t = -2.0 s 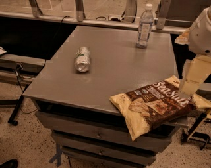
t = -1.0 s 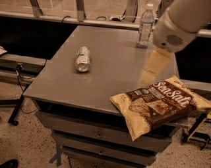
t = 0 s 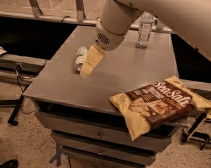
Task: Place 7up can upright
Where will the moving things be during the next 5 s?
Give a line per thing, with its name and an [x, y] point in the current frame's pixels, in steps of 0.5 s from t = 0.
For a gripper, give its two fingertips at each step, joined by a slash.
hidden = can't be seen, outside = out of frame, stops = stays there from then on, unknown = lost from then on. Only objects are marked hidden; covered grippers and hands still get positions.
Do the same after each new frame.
silver and green 7up can: [82, 59] [82, 59] [82, 59] [82, 59] [82, 59] [82, 59] [82, 59] [84, 59] [86, 54] [87, 47] [89, 44]
robot gripper with yellow fingers: [83, 76]/[100, 30] [82, 74]/[99, 31] [76, 65]/[96, 31] [73, 61]/[99, 38] [69, 57]/[103, 44] [67, 55]/[105, 49] [68, 56]/[106, 52] [75, 57]/[99, 55] [78, 51]/[96, 48] [77, 43]/[95, 38] [76, 38]/[93, 32]

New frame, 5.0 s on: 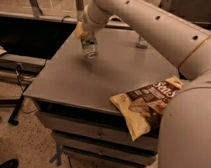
silver and green 7up can: [89, 44] [92, 41] [94, 43] [92, 41] [90, 38] [89, 37] [89, 38] [89, 43] [89, 45] [90, 46] [90, 47]
robot gripper with yellow fingers: [76, 38]/[93, 32] [80, 34]/[96, 28] [81, 36]/[96, 30] [80, 32]/[94, 26] [79, 29]/[91, 23] [78, 27]/[90, 21] [78, 30]/[90, 22] [78, 35]/[89, 27] [79, 38]/[90, 30] [79, 40]/[90, 31] [79, 42]/[91, 33]

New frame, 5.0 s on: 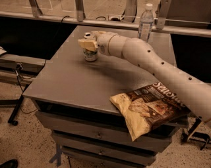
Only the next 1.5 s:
robot gripper with yellow fingers: [79, 42]/[91, 33] [92, 46]/[111, 33] [105, 51]/[130, 32] [113, 54]/[143, 31]

